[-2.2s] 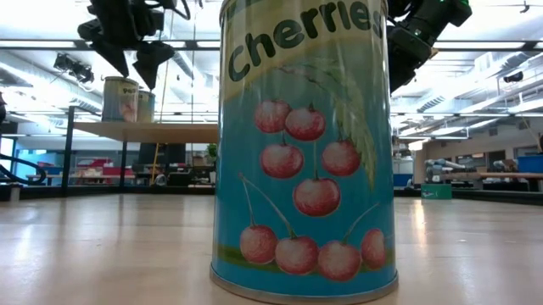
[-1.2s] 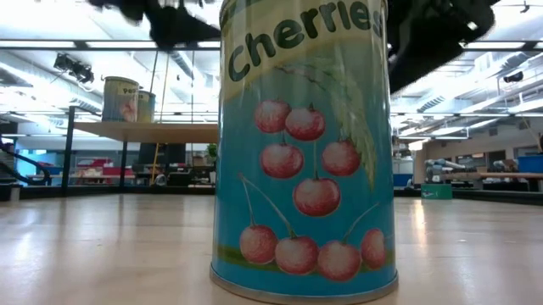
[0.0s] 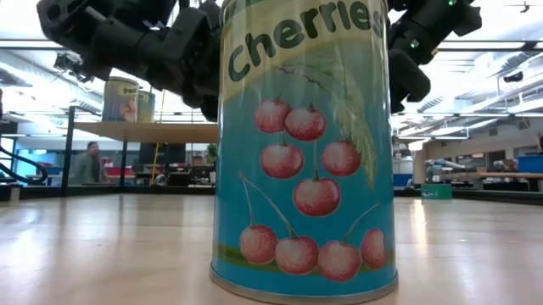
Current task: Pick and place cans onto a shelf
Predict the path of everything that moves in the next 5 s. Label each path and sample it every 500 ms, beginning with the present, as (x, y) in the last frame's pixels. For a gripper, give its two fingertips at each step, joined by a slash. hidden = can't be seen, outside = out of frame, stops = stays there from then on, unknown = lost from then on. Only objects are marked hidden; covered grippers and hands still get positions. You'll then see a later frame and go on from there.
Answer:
robot's left gripper: (276, 116)/(279, 96) (295, 88)/(301, 73) (289, 112)/(298, 90) (287, 147)/(299, 136) (287, 129)/(297, 116) (263, 45)/(274, 38) (251, 85)/(254, 77) (258, 101)/(260, 94) (260, 107)/(262, 101) (261, 103)/(264, 99) (263, 81)/(265, 76)
robot's right gripper: (330, 137)/(319, 131) (343, 147)/(329, 139) (339, 143)/(330, 135) (341, 141)/(331, 137) (346, 126)/(335, 124) (344, 109)/(335, 110) (342, 114)/(335, 114) (332, 113)/(332, 116) stops

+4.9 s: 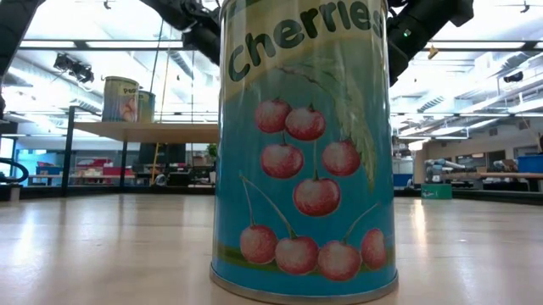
robot's left gripper: (262, 89)/(265, 84) (268, 33)/(263, 11) (278, 10)/outside outside outside outside outside outside outside (328, 60)/outside (350, 99)/outside
robot's right gripper: (332, 113)/(331, 115) (345, 82)/(343, 90) (453, 39)/(424, 65) outside outside outside outside outside/(510, 10) outside/(508, 19) outside/(510, 19) outside/(512, 20)

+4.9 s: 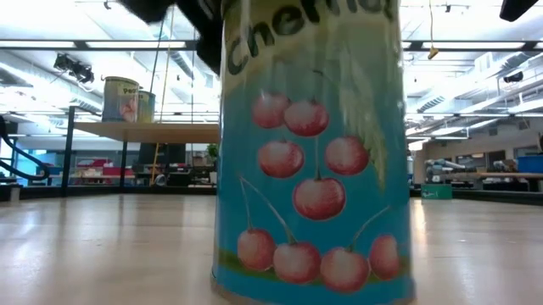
blue cherries can: (312, 143) (307, 126) (275, 59) (254, 34) (245, 74) (248, 81) (251, 96) (253, 100) stops
robot's left gripper: (345, 80)/outside (367, 105)/(409, 0) (307, 31)/outside (261, 21)/(257, 4) (257, 69)/(255, 59) (258, 74)/(255, 64) (262, 87)/(262, 79) (267, 93)/(268, 86) (268, 85)/(269, 84) (270, 56)/(270, 54) outside
robot's right gripper: outside/(512, 20) outside/(513, 20) outside/(492, 22) (425, 34)/(398, 43) (390, 17)/(376, 34) (356, 36)/(350, 59) (338, 38)/(338, 63) (337, 37)/(337, 62) (337, 37)/(337, 62) (334, 40)/(333, 62) (329, 83)/(326, 91)

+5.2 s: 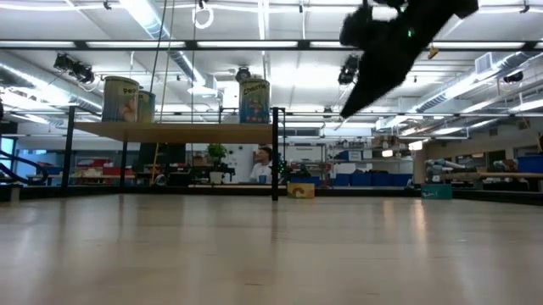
green tuna can: (436, 191) (436, 191) (436, 191) (437, 191) (436, 191) (424, 191) (364, 168) (333, 181) (309, 199) stops
robot's left gripper: outside (209, 57)/(186, 20) (216, 21)/outside (222, 17)/outside (230, 69)/(222, 52) (229, 60)/(228, 44) (212, 90)/(206, 77) (211, 79)/(193, 55) (246, 87)/(229, 61) (295, 91)/(284, 66) (335, 133)/(327, 115)
robot's right gripper: (342, 118)/(344, 118) (391, 160)/(408, 152) (403, 173)/(434, 171) (415, 185)/(432, 184) (425, 190)/(429, 189) (411, 188)/(411, 187) (366, 160)/(366, 160) (346, 176)/(343, 175) (340, 130)/(317, 133) (460, 139)/(425, 147) (507, 170)/(465, 173)

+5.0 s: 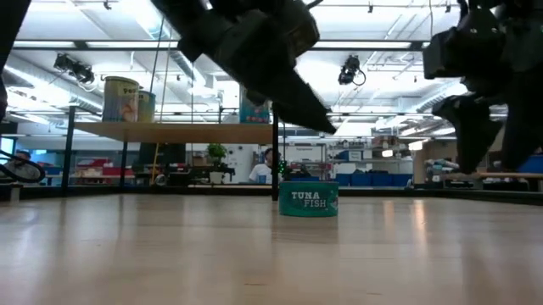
green tuna can: (309, 199) (305, 199) (302, 199) (287, 174) (217, 68) (183, 51) (211, 76) (212, 95) (214, 114) (215, 125) (215, 125)
robot's left gripper: (335, 133)/(327, 115) (323, 177)/(332, 168) (316, 198)/(330, 198) (307, 199)/(319, 199) (217, 77)/(207, 64) (198, 58)/(196, 54) (217, 82)/(218, 80) (217, 117)/(216, 117) (219, 128)/(218, 130) (225, 122)/(223, 128) (194, 108)/(195, 114)
robot's right gripper: (507, 170)/(465, 173) (474, 165)/(445, 166) (466, 164)/(439, 164) (464, 164)/(438, 164) (460, 163)/(434, 162) (437, 154)/(415, 154) (394, 144)/(377, 144) (384, 145)/(367, 144) (379, 144)/(364, 144) (377, 145)/(363, 145) (375, 144)/(361, 144)

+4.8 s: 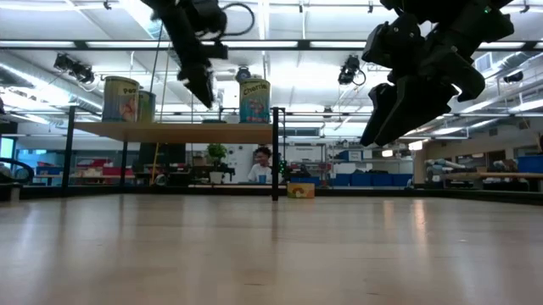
robot's left gripper: (212, 102)/(211, 108) (194, 118)/(197, 124) (200, 112)/(204, 119) (198, 122)/(205, 124) (205, 117)/(211, 120) (207, 62)/(213, 58) (199, 57)/(201, 48) (202, 47)/(202, 36) (204, 43)/(203, 31) (204, 42)/(203, 30) (205, 38)/(204, 25)
robot's right gripper: (377, 145)/(363, 145) (373, 144)/(361, 144) (374, 144)/(361, 144) (374, 144)/(361, 144) (373, 144)/(361, 144) (336, 145)/(333, 140) (307, 164)/(308, 165) (295, 170)/(295, 170) (304, 182)/(304, 182) (312, 171)/(312, 171) (307, 188)/(307, 188)

